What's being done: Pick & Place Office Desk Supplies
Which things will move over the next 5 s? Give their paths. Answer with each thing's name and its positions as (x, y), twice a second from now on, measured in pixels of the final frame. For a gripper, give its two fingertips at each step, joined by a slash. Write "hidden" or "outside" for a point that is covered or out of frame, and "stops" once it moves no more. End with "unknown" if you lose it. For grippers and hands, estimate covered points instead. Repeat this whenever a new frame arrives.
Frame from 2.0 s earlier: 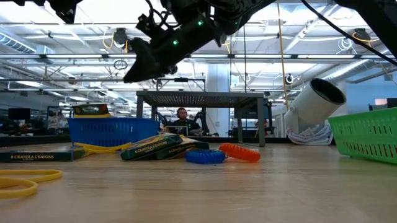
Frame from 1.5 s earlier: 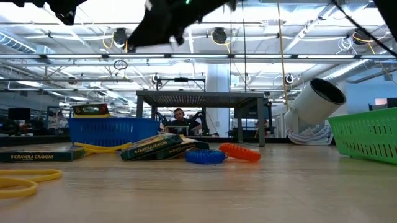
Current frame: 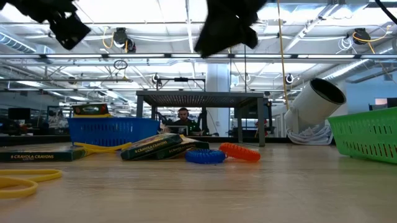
robot's left gripper: (90, 32)/(75, 11) (90, 17)/(76, 0) (87, 52)/(87, 51) (99, 98)/(99, 98) (119, 123)/(119, 122) (113, 112)/(113, 112) (106, 129)/(106, 129) (103, 134)/(103, 134) (103, 134)/(103, 134) (105, 132)/(105, 132) (109, 140)/(109, 140)
robot's right gripper: (194, 44)/(200, 50) (215, 28)/(217, 37) (225, 17)/(225, 29) outside/(216, 14) (216, 7)/(218, 20) (201, 23)/(204, 35) (189, 39)/(193, 50) (179, 44)/(184, 56) (172, 42)/(177, 54) (165, 57)/(171, 70) (166, 78)/(174, 90)

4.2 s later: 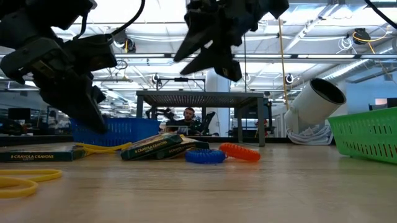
yellow and green crayon box: (151, 146) (151, 146) (151, 146) (151, 146) (149, 147) (140, 148) (142, 148) (141, 150) (130, 151) stops
robot's left gripper: (104, 133)/(104, 133) (103, 136)/(103, 136) (108, 140)/(108, 140) (110, 138)/(110, 138) (108, 140)/(108, 140) (104, 151)/(104, 151) (108, 158)/(108, 158) stops
robot's right gripper: (171, 52)/(177, 64) (165, 59)/(171, 72) (166, 84)/(174, 96) (164, 97)/(171, 109) (158, 115)/(166, 127) (158, 121)/(167, 132) (153, 119)/(162, 129) (150, 135)/(159, 146) (143, 132)/(152, 144) (140, 130)/(149, 142) (151, 134)/(160, 146)

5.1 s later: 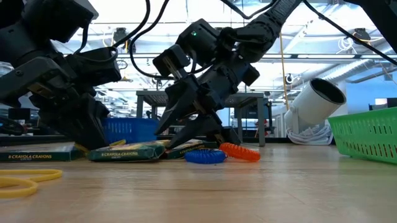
yellow and green crayon box: (128, 151) (131, 151) (135, 150) (144, 147) (144, 148) (137, 148) (136, 141) (157, 144) (153, 147) stops
yellow rubber band: (98, 150) (98, 150) (97, 150) (91, 151) (88, 151) (86, 148) (92, 143) (114, 153) (108, 154) stops
robot's left gripper: (110, 156)/(110, 156) (109, 156)/(109, 156) (109, 155)/(109, 155) (115, 147)/(115, 147) (108, 154)/(108, 154) (100, 155)/(99, 155) (103, 130)/(97, 127) (95, 107)/(88, 102) (86, 110)/(79, 105) (97, 109)/(92, 106) (105, 111)/(101, 110)
robot's right gripper: (156, 138)/(166, 150) (165, 148)/(175, 158) (163, 150)/(172, 159) (140, 132)/(149, 143) (141, 133)/(142, 134) (140, 130)/(140, 130) (154, 118)/(154, 118) (168, 71)/(169, 71) (174, 71)/(174, 71) (181, 72)/(192, 88) (178, 88)/(189, 107)

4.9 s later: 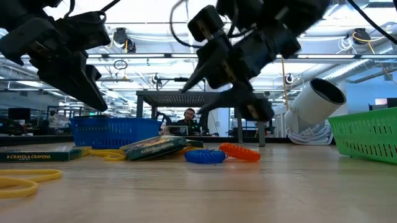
yellow and green crayon box: (153, 147) (153, 147) (153, 147) (153, 147) (153, 147) (153, 147) (153, 147) (146, 146) (133, 144) (128, 126) (133, 77)
yellow rubber band: (108, 154) (108, 154) (108, 154) (108, 154) (108, 154) (108, 154) (108, 154) (103, 154) (95, 154) (93, 148) (101, 131)
orange spiral wrist coil: (239, 152) (239, 152) (239, 152) (239, 152) (239, 152) (239, 152) (239, 152) (236, 151) (230, 151) stops
robot's left gripper: (106, 110)/(103, 109) (103, 116)/(100, 115) (104, 114)/(101, 113) (105, 113)/(101, 112) (105, 113)/(101, 112) (105, 113)/(101, 112) (105, 113)/(101, 112) (103, 114)/(100, 112) (102, 114)/(99, 112) (103, 101)/(99, 99) (100, 27)/(95, 20)
robot's right gripper: (177, 83)/(189, 103) (186, 100)/(197, 118) (185, 123)/(198, 139) (179, 124)/(192, 140) (174, 117)/(185, 133) (172, 114)/(188, 138) (168, 108)/(187, 135) (150, 124)/(170, 153) (132, 128)/(140, 139) (136, 118)/(138, 121) (153, 64)/(154, 68)

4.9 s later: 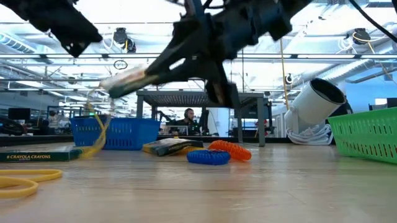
yellow and green crayon box: (129, 81) (151, 61) (159, 51) (146, 57) (135, 84) (132, 86) (131, 90) (129, 100) (129, 112) (133, 121) (135, 121)
yellow rubber band: (98, 128) (114, 141) (124, 149) stops
robot's left gripper: (102, 38)/(97, 31) (97, 10)/(91, 2) (99, 6)/outside outside outside stops
robot's right gripper: (142, 65)/(144, 69) (188, 57)/(189, 61) (164, 31)/(165, 34) (154, 53)/(155, 55) (145, 89)/(145, 90) (138, 89)/(139, 90) (142, 102)/(143, 102) (142, 107)/(143, 107) (138, 102)/(144, 107) (147, 99)/(153, 104) (165, 62)/(172, 67)

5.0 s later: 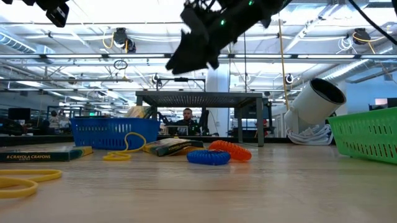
yellow and green crayon box: (95, 127) (95, 127) (95, 127) (95, 127) (95, 127) (95, 127) (91, 128) (83, 127) (79, 126) stops
yellow and green crayon box: (135, 121) (135, 121) (135, 121) (135, 121) (135, 121) (135, 121) (129, 119) (123, 119) stops
blue plastic basket: (115, 133) (115, 133) (115, 133) (115, 133) (115, 133) (115, 133) (110, 133) (100, 132) (96, 132) stops
robot's left gripper: outside outside (85, 44)/(84, 39) (76, 76)/(73, 73) (91, 97)/(91, 97) (97, 112)/(96, 112) (95, 129)/(95, 128) (90, 117)/(90, 117) (126, 62)/(124, 59) (107, 30)/(102, 22) outside
robot's right gripper: (165, 62)/(172, 67) (175, 50)/(181, 59) (182, 54)/(189, 60) (181, 51)/(188, 57) (181, 51)/(188, 56) (182, 52)/(188, 57) (185, 66)/(191, 71) (185, 67)/(191, 71) (184, 71)/(190, 79) (191, 85)/(198, 98) (184, 106)/(194, 120)

